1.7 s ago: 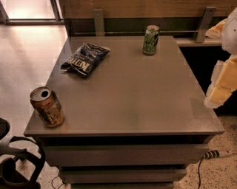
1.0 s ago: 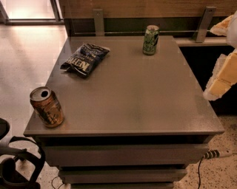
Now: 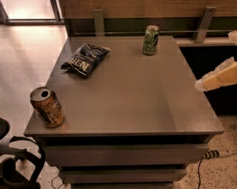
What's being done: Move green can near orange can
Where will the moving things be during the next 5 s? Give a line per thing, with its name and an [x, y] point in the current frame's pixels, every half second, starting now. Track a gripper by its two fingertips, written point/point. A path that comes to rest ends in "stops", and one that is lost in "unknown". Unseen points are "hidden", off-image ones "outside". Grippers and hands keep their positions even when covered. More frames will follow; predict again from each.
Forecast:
robot gripper: [198, 86]/[230, 35] [193, 77]/[231, 32] [189, 68]/[233, 29] [182, 56]/[230, 27] [178, 46]/[228, 24] [179, 45]/[229, 24] [181, 44]/[230, 23] [177, 40]/[223, 19] [171, 34]/[213, 15] [167, 32]/[207, 13] [156, 31]/[191, 13]

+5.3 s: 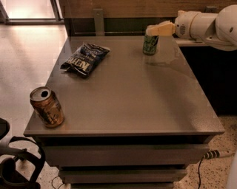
green can: [151, 40] [151, 40] [151, 40] [151, 40] [151, 40] [151, 39] [150, 39] [152, 38] [155, 39] [151, 43] [147, 47]
robot gripper: [148, 31]/[179, 13] [146, 36]/[176, 21] [143, 38]/[170, 25] [139, 39]/[161, 27] [139, 38]/[154, 29] [140, 37]/[150, 30] [140, 37]/[149, 30] [143, 36]/[151, 29] [145, 37]/[154, 29] [141, 41]/[151, 32] [136, 47]/[147, 35]

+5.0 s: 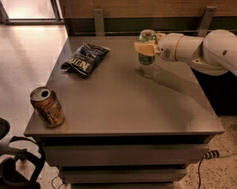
green can: [147, 47] [145, 55] [139, 59] [131, 62] [123, 65] [112, 70] [96, 81] [95, 84] [96, 91] [92, 93] [91, 93]
robot gripper: [136, 47]/[147, 35] [133, 55]/[145, 42] [127, 60]/[139, 46] [118, 62]/[131, 48] [110, 65]/[123, 51] [98, 70]/[112, 55] [81, 82]/[95, 66] [80, 85]/[94, 69] [80, 92]/[94, 76] [76, 94]/[91, 78] [75, 94]/[90, 78]

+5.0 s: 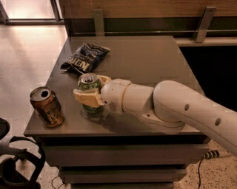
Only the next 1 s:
green can: [91, 93] [90, 95] [89, 98]
robot gripper: [75, 94]/[90, 78] [71, 97]/[91, 77] [64, 105]/[94, 75]

